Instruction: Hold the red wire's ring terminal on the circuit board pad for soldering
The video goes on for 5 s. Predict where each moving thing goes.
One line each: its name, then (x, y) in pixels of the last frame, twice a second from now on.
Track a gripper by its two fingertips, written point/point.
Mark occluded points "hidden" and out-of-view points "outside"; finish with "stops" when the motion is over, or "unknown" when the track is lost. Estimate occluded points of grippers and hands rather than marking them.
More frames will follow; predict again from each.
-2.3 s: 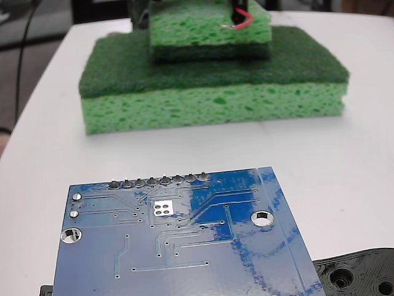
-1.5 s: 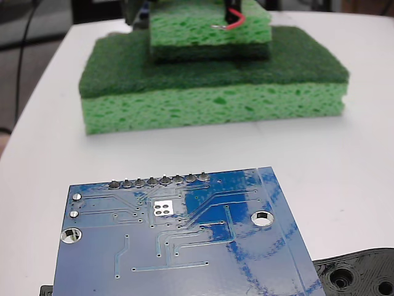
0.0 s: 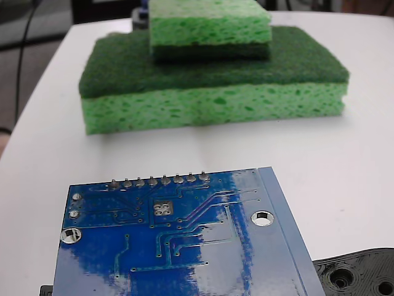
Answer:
red wire with ring terminal: hidden hidden hidden (201, 143) (198, 152) (195, 161) (192, 165) (189, 169) stops
black robot gripper: outside outside outside (28, 141)/(193, 96) (28, 149)/(190, 103) (29, 157)/(187, 111) (28, 160)/(184, 114) (27, 163)/(182, 117) (27, 165)/(181, 119) stops

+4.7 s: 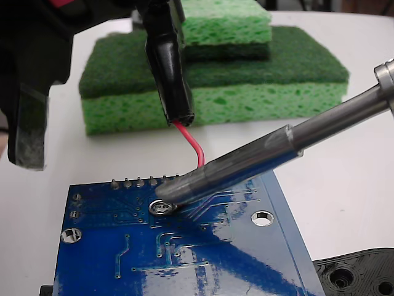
red wire with ring terminal: (188, 171) (189, 170) (191, 170) (193, 169) (203, 134) (214, 100) (223, 51) (231, 2) (247, 12) (246, 17) (250, 17)
metal soldering iron: (283, 142) (291, 140) (300, 139) (308, 137) hidden hidden hidden hidden hidden hidden hidden
black robot gripper: (28, 167)/(181, 121) (30, 167)/(182, 121) (31, 167)/(183, 121) (33, 167)/(185, 121) (34, 137)/(195, 89) (36, 106)/(206, 58) outside outside (139, 18)/(243, 14) (139, 22)/(243, 18) (142, 23)/(246, 18)

